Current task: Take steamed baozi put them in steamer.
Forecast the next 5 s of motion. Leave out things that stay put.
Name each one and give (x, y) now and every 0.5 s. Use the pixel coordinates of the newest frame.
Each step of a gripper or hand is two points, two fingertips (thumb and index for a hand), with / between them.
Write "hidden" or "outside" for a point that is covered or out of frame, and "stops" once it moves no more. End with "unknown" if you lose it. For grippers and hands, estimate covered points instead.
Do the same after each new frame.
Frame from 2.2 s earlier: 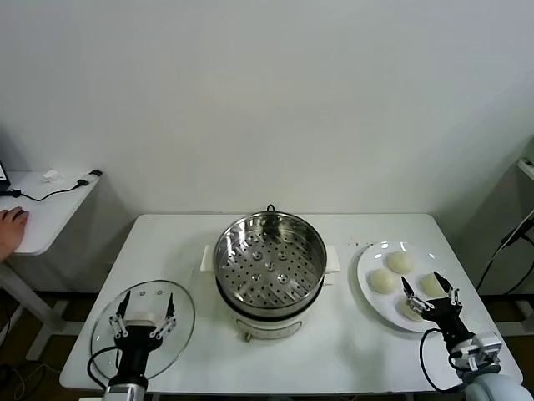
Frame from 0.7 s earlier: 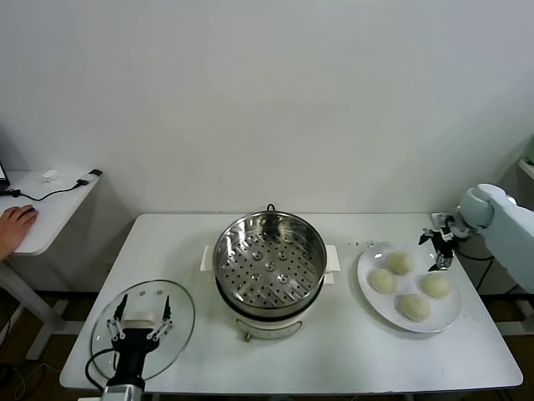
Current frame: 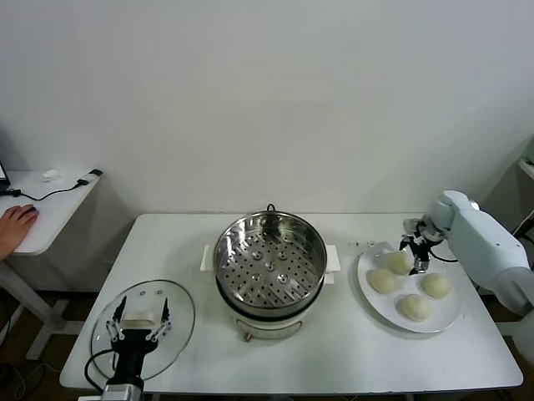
white baozi: (400, 261) (399, 257) (399, 252) (364, 210) (302, 198) (272, 229) (272, 245) stops
robot's left gripper: (123, 295)/(164, 296) (122, 297)/(162, 299) (121, 298)/(162, 300) (123, 302)/(164, 303) (125, 306)/(166, 307) (122, 308)/(163, 309) (119, 309)/(160, 308) (118, 310)/(159, 309) (116, 306)/(158, 305) (117, 307)/(159, 307) (120, 307)/(161, 307)
robot's right gripper: (398, 253)/(407, 278) (401, 256)/(407, 273) (391, 236)/(400, 252) (332, 184)/(349, 197) (271, 210)/(293, 213) (264, 240)/(284, 239) (260, 244)/(288, 244) (267, 226)/(298, 232) (330, 186)/(345, 216) (389, 234)/(397, 264) (394, 259)/(401, 287)

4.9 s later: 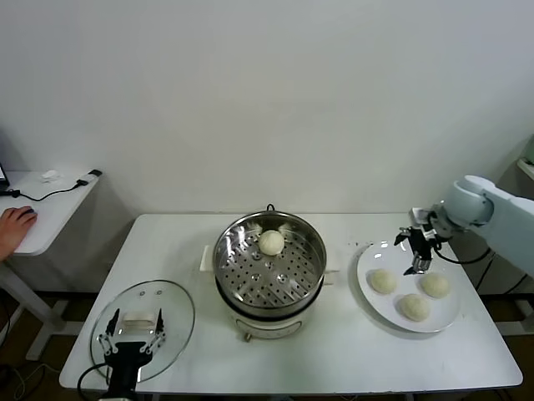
white baozi: (382, 281) (382, 281) (382, 281) (381, 278) (359, 242) (315, 199) (267, 231) (248, 254) (245, 264) stops
robot's left gripper: (118, 307)/(159, 307) (125, 307)/(165, 308) (124, 308)/(164, 309) (124, 309)/(164, 311) (132, 310)/(172, 312) (143, 310)/(181, 314) (144, 309)/(182, 314) (142, 307)/(180, 312) stops
robot's right gripper: (397, 255)/(405, 284) (384, 268)/(391, 295) (381, 274)/(386, 295) (382, 271)/(385, 288) (361, 210)/(364, 227) (295, 198)/(296, 217) (256, 236)/(258, 254) (248, 256)/(250, 280) (257, 240)/(260, 270) (323, 225)/(331, 257) (399, 262)/(410, 295)

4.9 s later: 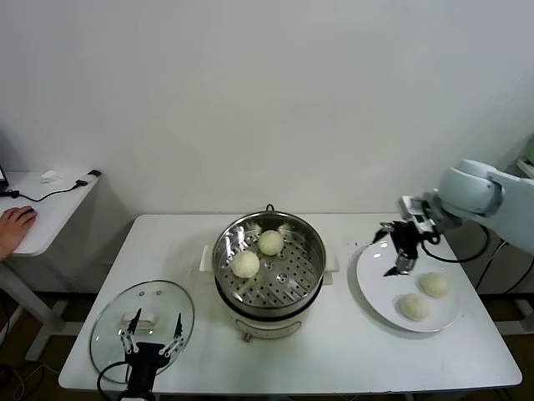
white baozi: (414, 307) (414, 307) (414, 307) (414, 307) (416, 302) (375, 278) (324, 250) (290, 245) (281, 275) (275, 292) (275, 292)
human hand: (5, 213)/(18, 207) (6, 213)/(19, 206) (6, 213)/(19, 206) (6, 213)/(19, 206) (6, 213)/(19, 206) (6, 213)/(19, 206) (6, 213)/(19, 206) (7, 213)/(21, 206) (11, 212)/(26, 205) stops
robot's left gripper: (139, 307)/(178, 311) (136, 311)/(175, 315) (134, 315)/(172, 319) (135, 314)/(173, 319) (136, 316)/(174, 321) (136, 319)/(175, 324) (140, 322)/(178, 328) (140, 324)/(178, 330) (138, 325)/(176, 331) (138, 325)/(176, 331) (140, 322)/(179, 328)
robot's right gripper: (392, 256)/(403, 290) (422, 285)/(435, 318) (416, 294)/(429, 325) (414, 299)/(424, 322) (415, 295)/(424, 314) (381, 231)/(398, 246) (307, 211)/(329, 218) (270, 263)/(292, 264) (267, 292)/(290, 291) (263, 282)/(298, 281) (306, 220)/(335, 240)

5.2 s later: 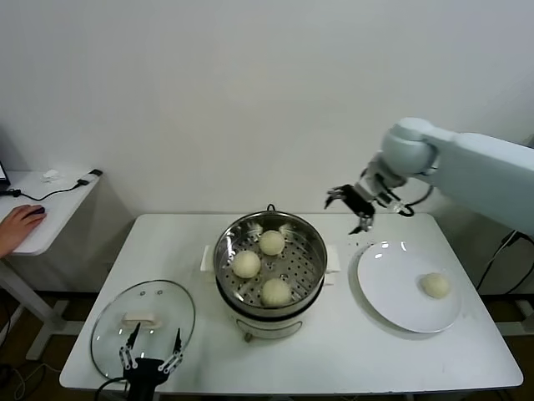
white baozi: (435, 285) (435, 285) (435, 285) (435, 285) (434, 284) (432, 281) (408, 249) (346, 210) (297, 218) (296, 246) (301, 256)
robot's left gripper: (139, 321)/(178, 326) (139, 322)/(178, 327) (138, 321)/(177, 326) (137, 323)/(176, 327) (135, 322)/(174, 326) (134, 323)/(173, 327) (138, 327)/(177, 331) (147, 323)/(185, 328) (148, 318)/(186, 324) (148, 313)/(186, 319) (147, 310)/(185, 316)
robot's right gripper: (345, 211)/(364, 239) (418, 240)/(428, 270) (438, 268)/(446, 297) (438, 273)/(446, 302) (433, 276)/(439, 300) (434, 275)/(438, 292) (407, 241)/(410, 258) (335, 194)/(337, 211) (292, 217)/(295, 236) (302, 245)/(306, 263) (302, 245)/(308, 272)

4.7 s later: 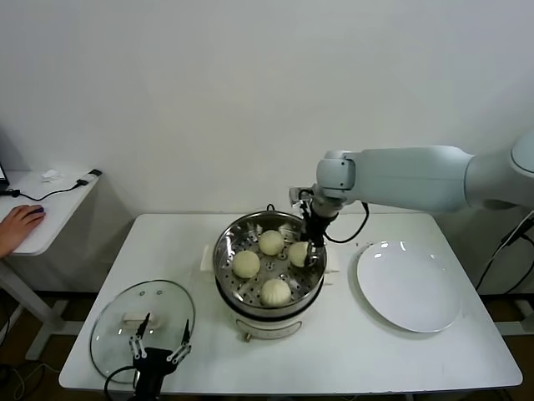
glass lid with white handle: (143, 330) (143, 330) (143, 330) (143, 330) (143, 330) (143, 330) (143, 330) (143, 330) (143, 329) (141, 326) (131, 316)
robot's left gripper: (149, 311)/(187, 317) (148, 309)/(186, 315) (146, 309)/(183, 315) (141, 305)/(180, 311) (133, 302)/(172, 309) (122, 289)/(153, 306) (139, 301)/(148, 324) (133, 301)/(138, 323) (139, 290)/(145, 309) (143, 290)/(146, 299) (140, 289)/(141, 290)
robot's right gripper: (304, 248)/(308, 268) (300, 244)/(306, 272) (298, 224)/(305, 253) (305, 198)/(303, 231) (318, 186)/(303, 217) (358, 199)/(333, 220) (389, 230)/(361, 243) (401, 242)/(373, 253) (406, 250)/(377, 259) (408, 253)/(379, 262) (410, 252)/(381, 262)

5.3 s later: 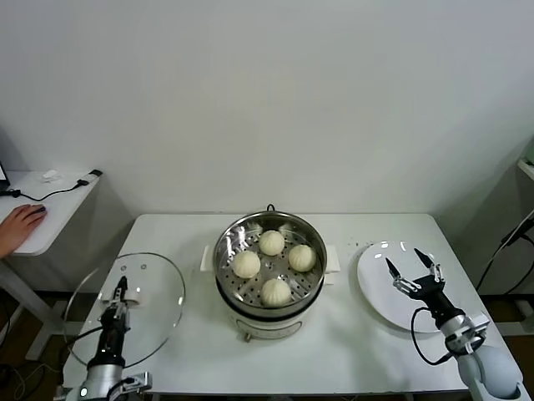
glass lid with white handle: (124, 310) (130, 269) (197, 245) (255, 251) (272, 257) stops
dark computer mouse: (36, 212) (37, 212) (35, 212) (32, 213) (31, 213) (29, 213) (22, 215) (24, 214) (31, 213) stops
human hand: (14, 212)/(30, 205) (15, 212)/(32, 205) (14, 212)/(30, 205) (11, 212)/(25, 206) (9, 212)/(24, 206) (8, 213)/(22, 206) (2, 215)/(12, 209) (3, 214)/(14, 208) (9, 213)/(23, 207) stops
robot's left gripper: (126, 276)/(128, 278) (128, 233)/(129, 235) (196, 203)/(196, 206) (257, 209)/(258, 212) (274, 216)/(274, 218) (273, 220)/(273, 223) (272, 224)/(272, 226) (274, 222)/(275, 232) (265, 221)/(268, 246) (234, 222)/(247, 247) (167, 231)/(203, 246)
robot's right gripper: (412, 251)/(383, 261) (415, 248)/(386, 258) (419, 250)/(389, 259) (426, 253)/(396, 262) (428, 253)/(398, 262) (430, 254)/(400, 263) (430, 254)/(400, 263) (431, 254)/(401, 264) (432, 254)/(402, 263) (426, 253)/(396, 262) (421, 253)/(390, 261)

